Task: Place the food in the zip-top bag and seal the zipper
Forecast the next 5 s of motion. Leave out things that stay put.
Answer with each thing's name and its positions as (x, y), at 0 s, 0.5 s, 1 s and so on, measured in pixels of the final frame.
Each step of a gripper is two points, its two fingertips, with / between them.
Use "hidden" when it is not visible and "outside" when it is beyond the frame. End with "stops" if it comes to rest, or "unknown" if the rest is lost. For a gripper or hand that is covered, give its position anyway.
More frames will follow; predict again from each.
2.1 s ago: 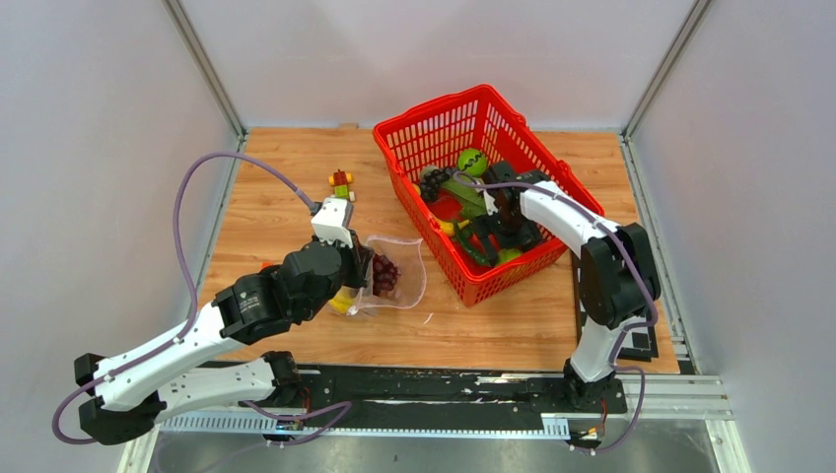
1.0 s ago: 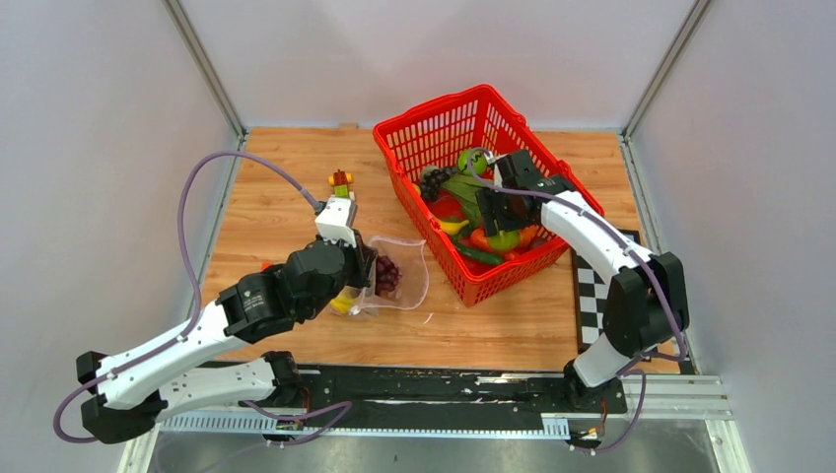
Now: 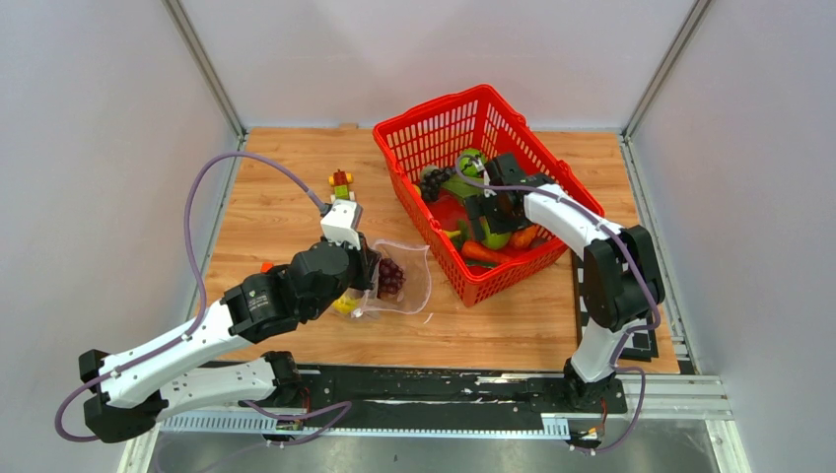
clear zip-top bag: (388, 280) (388, 280) (388, 280) (388, 280) (388, 280) (384, 280) (369, 277) (357, 274) (339, 272) (334, 274) (328, 274)
red grape bunch: (389, 276) (389, 276) (389, 276) (389, 276) (389, 276) (386, 276) (374, 277) (361, 268) (330, 281) (328, 294) (328, 284)
yellow banana bunch: (346, 301) (346, 301) (346, 301) (346, 301) (346, 301) (345, 300) (339, 297) (332, 298) (310, 307) stops
green apple: (494, 234) (493, 232) (492, 230) (492, 201) (452, 233) (400, 282) (382, 268) (373, 277) (352, 277) (351, 280) (326, 288)
robot's left gripper: (378, 254)/(378, 254) (378, 254)/(378, 254) (378, 254)/(378, 254) (379, 254)/(379, 254) (381, 254)/(381, 254) (382, 255)/(382, 255) (365, 249)/(365, 249) (351, 243)/(351, 243) (308, 233)/(308, 233) (318, 236)/(318, 236) (300, 241)/(300, 241)
robot's right gripper: (479, 239)/(513, 230) (480, 240)/(514, 232) (477, 231)/(501, 227) (486, 198)/(513, 194) (450, 241)/(464, 223) (396, 298)/(409, 272) (376, 278)/(396, 250) (368, 282)/(389, 246) (391, 243)/(420, 216) (371, 259)/(385, 249) (336, 237)/(336, 236)

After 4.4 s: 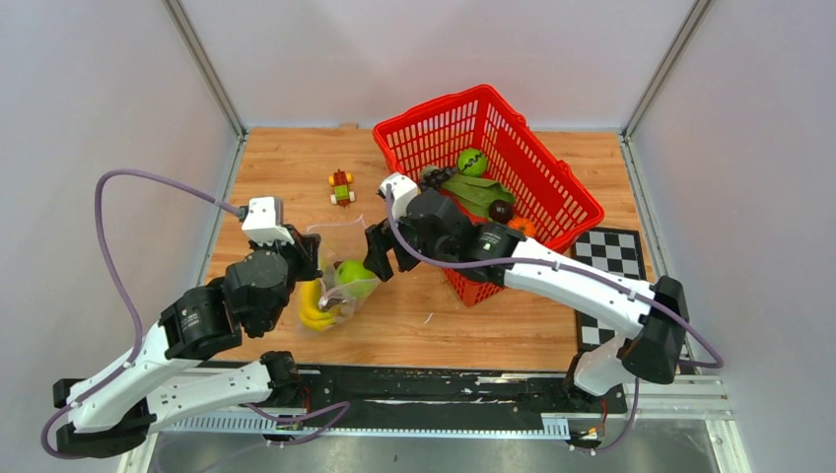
clear zip-top bag: (334, 274) (329, 274) (322, 275) (333, 276) (352, 277) (355, 278) (356, 278) stops
red grape bunch: (328, 295) (328, 285) (322, 275) (329, 274) (356, 274) (360, 274) (361, 275) stops
yellow banana bunch: (315, 308) (311, 309) (300, 310) (309, 315) (335, 318) stops
green apple: (354, 278) (329, 287) (300, 296) (311, 301) (339, 302) (342, 302) stops
small orange pumpkin: (520, 231) (520, 231) (520, 231) hidden (521, 232) (522, 234) (518, 234) (495, 227) stops
dark mangosteen with green cap: (500, 210) (500, 210) (500, 210) hidden hidden hidden hidden (516, 226) (515, 237) stops
robot's left gripper: (318, 235)/(318, 235) (304, 241)/(304, 241) (295, 243)/(295, 243) (313, 241)/(313, 241) (330, 242)/(330, 242) (337, 243)/(337, 243) (340, 244)/(340, 244) (345, 244)/(345, 244) (353, 244)/(353, 244) stops
robot's right gripper: (366, 263)/(391, 245) (344, 245)/(344, 244) (359, 240)/(366, 235) (452, 183)/(481, 172) (492, 226)/(526, 217) (505, 237)/(536, 229) (505, 237)/(531, 231) (491, 217)/(516, 213) (477, 197)/(492, 191) (481, 221)/(514, 215) (478, 225)/(505, 220)

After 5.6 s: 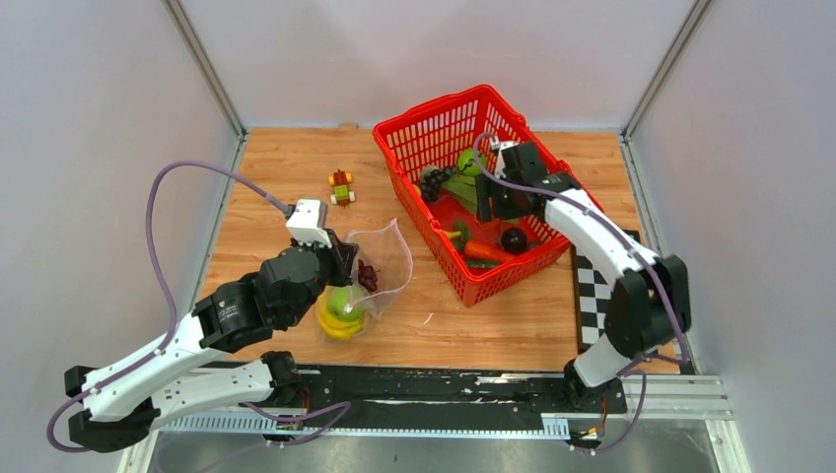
small orange pumpkin: (495, 209) (447, 207) (383, 255) (377, 280) stops
red bell pepper: (447, 212) hidden hidden hidden hidden (446, 212) (437, 216) (432, 217) (436, 221) (438, 222) (461, 238)
dark green cucumber: (478, 263) (478, 263) (478, 263) (478, 263) (478, 263) (478, 263) (470, 265) (458, 267) hidden hidden (457, 263)
robot's right gripper: (480, 216)/(505, 212) (445, 212)/(465, 199) (381, 263)/(399, 243) (377, 261)/(401, 234) (407, 229)/(434, 209) (488, 223)/(511, 216) (435, 263)/(452, 252) (439, 270)/(461, 253) (450, 294)/(475, 274) (454, 295)/(474, 282) (460, 254)/(487, 240)

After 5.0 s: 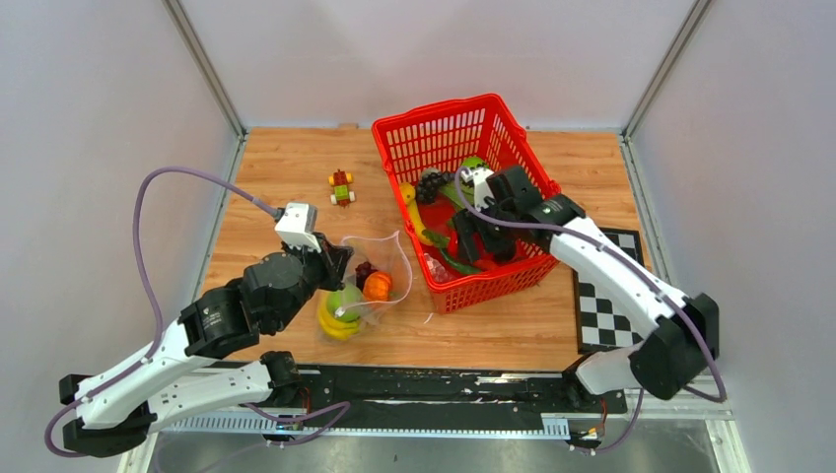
clear zip-top bag: (363, 285) (366, 285) (366, 286) (361, 286) (360, 283) (358, 282) (355, 284) (355, 282) (359, 268) (338, 268) (333, 269)
red grape bunch: (366, 274) (368, 274) hidden hidden hidden hidden hidden (355, 276) (400, 277) hidden hidden
yellow banana bunch: (338, 320) (340, 320) (341, 320) (341, 320) (343, 321) (341, 321) (334, 319) (339, 317) (374, 313) (330, 315) (322, 316)
green apple: (345, 303) (346, 303) (347, 303) (347, 304) (347, 304) (345, 304) (338, 303) (341, 301) (367, 302) (321, 296) (317, 294)
small orange pumpkin: (378, 286) (380, 286) (380, 289) (380, 290) hidden hidden hidden hidden (374, 293) (350, 289) (346, 290)
red bell pepper: (461, 238) (442, 225) (382, 265) (377, 251) (373, 270) (371, 279) (368, 284) (364, 286) (348, 280) (343, 260) (329, 264)
robot's left gripper: (352, 249)/(352, 249) (358, 248)/(358, 248) (361, 250)/(361, 250) (358, 250)/(358, 250) (344, 247)/(344, 247) (334, 245)/(334, 245) (331, 246)/(331, 246) (328, 247)/(328, 247) (304, 243)/(304, 243) (311, 241)/(311, 241) (299, 241)/(299, 241)
robot's right gripper: (460, 255)/(487, 241) (440, 244)/(460, 224) (385, 284)/(400, 257) (378, 268)/(401, 240) (373, 271)/(398, 233) (388, 265)/(414, 234) (394, 265)/(419, 245) (385, 262)/(385, 262) (347, 216)/(348, 215) (354, 231)/(355, 230) (354, 233)/(359, 228)

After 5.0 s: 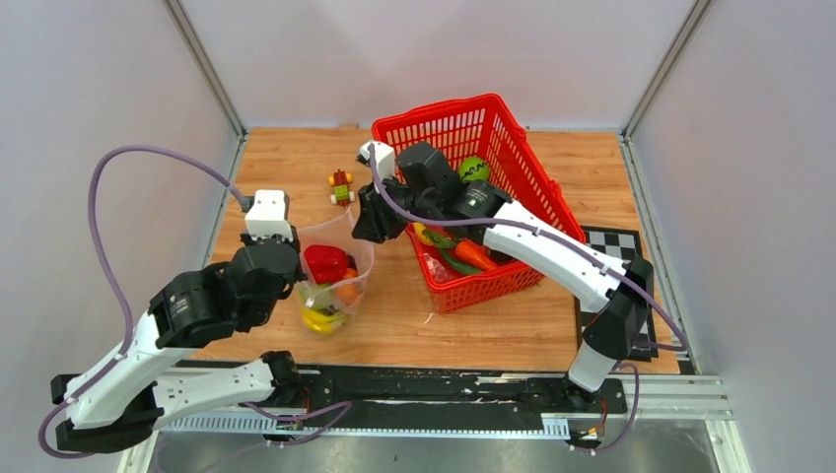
clear zip-top bag: (333, 269) (333, 282) (342, 280) (346, 282) (349, 283) (350, 284) (355, 285) (358, 285) stops
yellow banana bunch: (321, 316) (306, 324) (316, 324) (317, 324) (319, 324) (319, 324) (322, 323) (326, 323) stops
green apple: (317, 294) (308, 304) (318, 303) (319, 303) (320, 303) (322, 303) (326, 303) (331, 304) stops
small orange pumpkin: (346, 290) (338, 298) (351, 292) (353, 293) (355, 293) (358, 293) (363, 294) stops
red bell pepper: (328, 264) (327, 270) (335, 269) (338, 269) (341, 269) (344, 269) (351, 270) (355, 271) stops
dark mangosteen with green cap: (502, 250) (502, 250) (502, 250) (505, 247) (501, 245) (487, 218) (419, 252) (390, 277) (379, 297) stops
robot's left gripper: (298, 241)/(298, 241) (314, 243)/(314, 243) (332, 245)/(332, 245) (339, 249)/(339, 249) (343, 249)/(343, 249) (348, 250)/(348, 250) (355, 251)/(355, 251) stops
robot's right gripper: (354, 233)/(361, 227) (443, 199)/(475, 182) (480, 245)/(510, 232) (494, 243)/(519, 236) (490, 241)/(511, 235) (480, 205)/(501, 199) (419, 236)/(432, 224) (375, 267)/(390, 251) (368, 268)/(390, 241) (425, 225)/(453, 207) (499, 251)/(527, 243)

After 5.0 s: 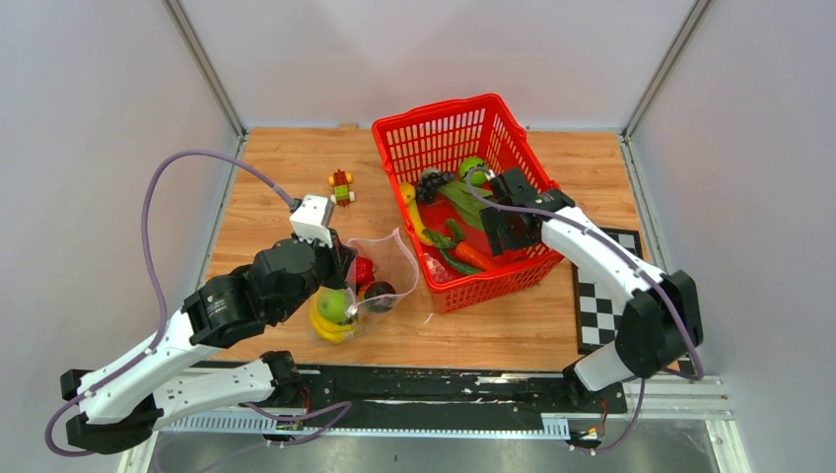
dark purple plum: hidden hidden hidden (503, 247) (492, 238) (460, 234) (396, 266) (370, 281) (357, 286) stops
robot's right gripper: (499, 251)/(527, 242) (508, 266)/(533, 258) (511, 268)/(529, 263) (494, 246)/(513, 241) (482, 234)/(500, 230) (461, 212)/(475, 206) (379, 265)/(389, 251) (360, 276)/(380, 247) (415, 222)/(446, 201) (461, 247)/(486, 236) (462, 261)/(484, 250)

